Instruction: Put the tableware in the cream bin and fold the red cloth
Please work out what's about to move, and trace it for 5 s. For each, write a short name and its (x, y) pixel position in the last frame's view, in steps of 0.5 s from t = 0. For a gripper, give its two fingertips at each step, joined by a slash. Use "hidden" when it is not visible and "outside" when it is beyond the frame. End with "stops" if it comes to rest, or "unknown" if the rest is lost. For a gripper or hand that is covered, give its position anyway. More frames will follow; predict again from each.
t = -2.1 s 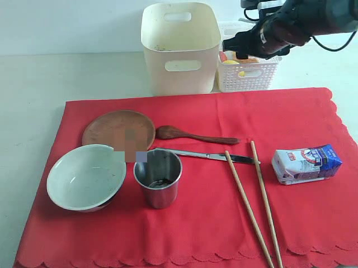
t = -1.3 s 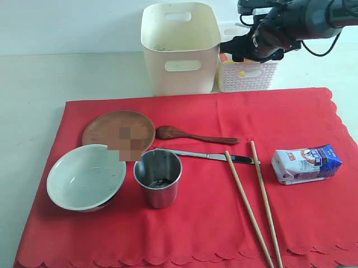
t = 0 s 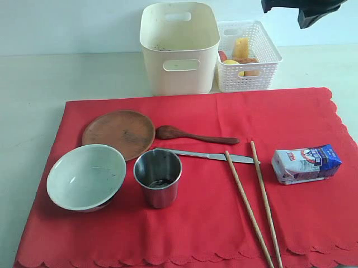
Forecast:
blue and white milk carton: (307, 164) (307, 164) (307, 164) (308, 165) (309, 166) (292, 102) (275, 38) (256, 34) (249, 39) (251, 47) (256, 53)
robot's right gripper: (303, 22)/(304, 22) (314, 118)/(314, 118) (302, 161)/(322, 146) (298, 178)/(301, 142) (293, 184)/(297, 154) (288, 156)/(299, 134) (254, 36)/(281, 25) (232, 27)/(257, 20) (237, 25)/(259, 25) (233, 26)/(260, 27) (240, 1)/(278, 3)

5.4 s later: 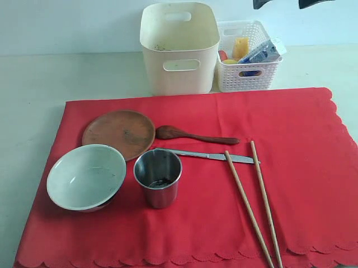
steel cup: (158, 178) (158, 178) (158, 178) (157, 178) (157, 169) (161, 126) (177, 39) (166, 11) (173, 26) (162, 42) (167, 45)
robot's right gripper: (256, 3)/(299, 3) (165, 103)/(202, 95) (141, 156)/(177, 133) (158, 169)/(177, 151) (166, 159)/(168, 158) (172, 109)/(173, 108) (190, 26)/(192, 26) (180, 4)/(182, 3) (188, 22)/(193, 22) (177, 23)/(203, 20) (173, 2)/(202, 1)

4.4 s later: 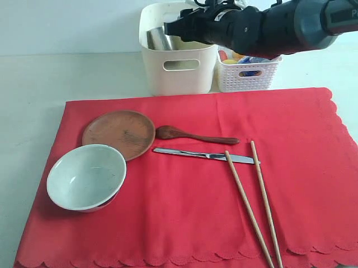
steel cup: (161, 41) (166, 45) hidden hidden (167, 45) stops
pale green bowl: (86, 178) (86, 178) (86, 178) (86, 178) (86, 178) (86, 175) (84, 159) (112, 113) (161, 48) (191, 23) (187, 47)
robot's right gripper: (178, 23)/(203, 21) (174, 3)/(202, 2) (171, 27)/(200, 24) (99, 132)/(132, 123) (103, 169)/(132, 158) (108, 180)/(136, 170) (116, 174)/(119, 174) (130, 70)/(132, 70) (200, 6)/(202, 7) (211, 30)/(213, 31) (209, 27)/(219, 32)

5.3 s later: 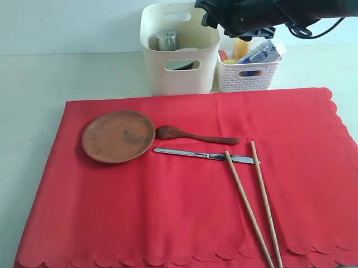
wooden chopstick: (249, 210) (249, 210) (249, 210) (249, 210) (252, 209) (256, 209) (258, 207) (248, 177) (233, 100) (216, 14) (192, 9)
wooden chopstick: (267, 205) (267, 205) (267, 205) (267, 205) (264, 205) (261, 204) (260, 202) (250, 168) (235, 94) (219, 11) (195, 6)
robot's right gripper: (203, 22)/(225, 32) (198, 37)/(224, 40) (234, 136)/(262, 134) (240, 195)/(271, 184) (241, 200)/(271, 191) (243, 203)/(263, 197) (247, 199)/(256, 197) (241, 169)/(251, 167) (213, 74)/(223, 72) outside outside

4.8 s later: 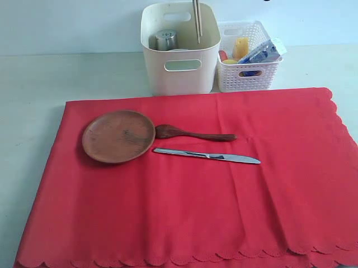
wooden chopstick: (195, 8) (184, 18) (169, 38) (169, 38) (169, 38) (169, 38) (169, 38) (169, 38) (169, 38) hidden hidden
wooden chopstick: (198, 6) (193, 16) (191, 37) (191, 37) hidden (191, 37) stops
brown wooden plate: (119, 136) (119, 136) (119, 136) (119, 136) (119, 136) (119, 136) (118, 136) (114, 134) (105, 122) (122, 88) (157, 40)
robot's right gripper: outside outside outside (176, 57)/(206, 57) (134, 111)/(165, 108) (131, 136)/(161, 140) (129, 134)/(158, 140) (136, 140)/(150, 144) (136, 128)/(141, 130) (137, 74)/(141, 76) (185, 39)/(189, 42)

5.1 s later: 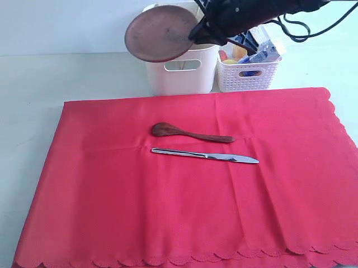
brown wooden plate: (162, 33) (178, 13) (185, 6) (186, 12) (185, 19) (185, 20) (184, 29) (181, 52) stops
robot's right gripper: (190, 37)/(193, 40) (205, 16)/(208, 20) (210, 8)/(213, 11) (210, 20)/(214, 22) (209, 20)/(212, 23) (209, 23)/(212, 25) (208, 22)/(213, 26) (198, 10)/(217, 23) (191, 5)/(213, 12) (200, 33)/(210, 35) (180, 120)/(188, 119)

